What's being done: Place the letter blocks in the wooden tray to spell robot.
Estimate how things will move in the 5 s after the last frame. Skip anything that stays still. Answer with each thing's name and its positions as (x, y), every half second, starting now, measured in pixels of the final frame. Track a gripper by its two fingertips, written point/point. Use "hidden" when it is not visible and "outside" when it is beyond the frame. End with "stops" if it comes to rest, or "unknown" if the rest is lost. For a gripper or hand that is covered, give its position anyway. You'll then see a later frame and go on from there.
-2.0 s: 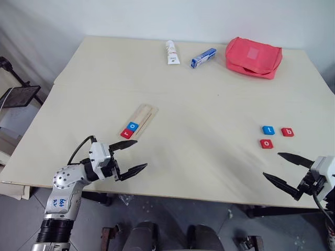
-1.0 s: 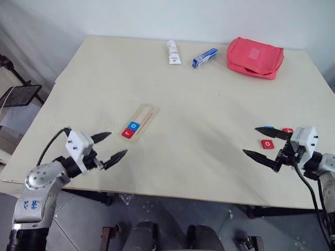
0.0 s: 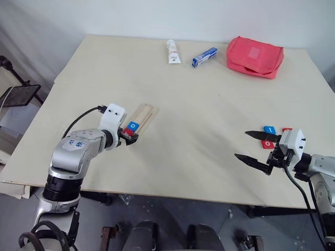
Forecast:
wooden tray: (139, 123) (144, 123) (157, 125) (187, 131) (211, 150) (216, 156) stops
red letter r block: (127, 134) (132, 133) (141, 132) (167, 133) (190, 146) (194, 151) stops
blue letter o block: (132, 127) (138, 126) (149, 127) (177, 131) (200, 146) (204, 152) stops
left gripper: (122, 129)/(138, 135) (126, 130)/(142, 138) (136, 128)/(151, 139) (164, 126)/(173, 143) (187, 139)/(193, 157) (186, 136)/(190, 157) (176, 122)/(180, 147) (166, 108)/(169, 136) (160, 132)/(160, 159) (161, 133)/(161, 159) (164, 137)/(163, 164)
right gripper: (244, 132)/(234, 154) (246, 133)/(236, 154) (250, 136)/(239, 156) (258, 140)/(245, 161) (271, 151)/(254, 171) (282, 153)/(262, 169) (292, 154)/(268, 162) (302, 154)/(275, 156) (315, 150)/(289, 152) (319, 145)/(292, 148) (312, 136)/(285, 139)

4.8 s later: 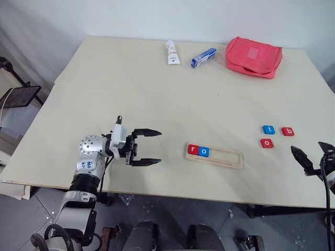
red letter b block: (288, 132) (286, 130) (284, 130) (283, 133) (281, 145) (273, 154) (263, 159) (262, 160) (264, 160) (266, 161) (262, 155)
left gripper: (162, 134)/(162, 160) (166, 141)/(165, 169) (163, 140)/(163, 168) (160, 138)/(161, 166) (158, 138)/(159, 164) (159, 139)/(159, 166) (160, 141)/(162, 169) (163, 142)/(164, 169) (163, 143)/(165, 171) stops
right gripper: (318, 142)/(291, 146) (303, 127)/(277, 129) (297, 128)/(275, 130) (291, 132)/(275, 133) (288, 145)/(273, 145) (281, 154)/(266, 152) (271, 159)/(254, 155) (274, 153)/(254, 162) (270, 150)/(259, 168) (267, 153)/(262, 168) (262, 150)/(259, 160)

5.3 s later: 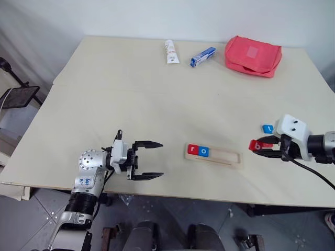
red letter b block: (255, 146) (232, 149) (216, 151) stops
left gripper: (163, 145)/(164, 174) (165, 144)/(165, 172) (167, 142)/(168, 169) (168, 141)/(169, 169) (169, 141)/(170, 169) (168, 143)/(168, 170) (167, 142)/(167, 169) (168, 141)/(167, 168) (168, 141)/(167, 168) (166, 142)/(168, 170) (165, 144)/(165, 172)
right gripper: (256, 140)/(252, 152) (232, 142)/(230, 154) (215, 145)/(214, 156) (217, 141)/(214, 158) (232, 138)/(225, 158) (289, 143)/(268, 155) (300, 148)/(278, 159) (295, 145)/(273, 154) (291, 141)/(268, 149) (282, 139)/(256, 144) (277, 145)/(261, 146)

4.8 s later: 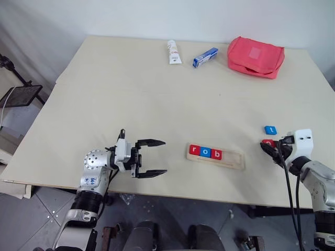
red letter o block: (269, 144) (270, 152) (263, 164) (262, 166) (262, 166) (262, 166) (262, 165) (248, 154) (231, 154) (227, 154) (227, 156)
left gripper: (166, 143)/(167, 170) (164, 146)/(163, 174) (163, 146)/(162, 174) (163, 145)/(163, 173) (163, 147)/(162, 174) (161, 149)/(160, 175) (161, 149)/(160, 176) (163, 149)/(163, 176) (163, 148)/(164, 175) stops
right gripper: (276, 142)/(260, 143) (278, 151)/(263, 151) (271, 164)/(256, 163) (275, 164)/(250, 163) (268, 147)/(256, 168) (259, 155)/(258, 178) (260, 158)/(261, 172) (248, 148)/(247, 159) (231, 148)/(230, 159) (226, 147)/(226, 162) (225, 146)/(225, 166)

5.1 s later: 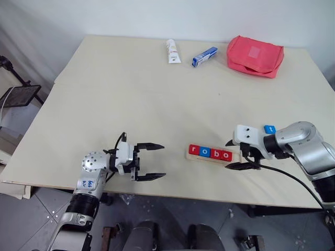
blue letter t block: (269, 130) (269, 130) (269, 130) (269, 129) (271, 133) (265, 150) (265, 158) (265, 160) (265, 159) (265, 158) (257, 157)
right gripper: (225, 145)/(225, 167) (254, 123)/(241, 141) (284, 127)/(261, 133) (278, 126)/(260, 128) (278, 132)/(263, 132) (272, 149)/(257, 148) (274, 156)/(255, 157) (273, 154)/(252, 159) (269, 153)/(256, 161) (264, 152)/(261, 163) (255, 151)/(254, 162)

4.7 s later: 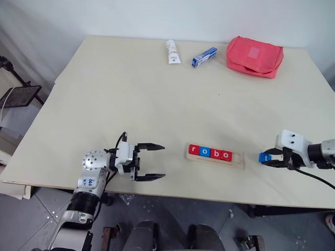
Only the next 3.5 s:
blue letter t block: (265, 158) (251, 156) (239, 155) (236, 157) stops
right gripper: (263, 152)/(262, 163) (250, 150)/(248, 162) (238, 149)/(237, 161) (234, 151)/(233, 162) (239, 148)/(237, 165) (242, 149)/(239, 165) (237, 157)/(236, 162) (234, 161)/(233, 162)

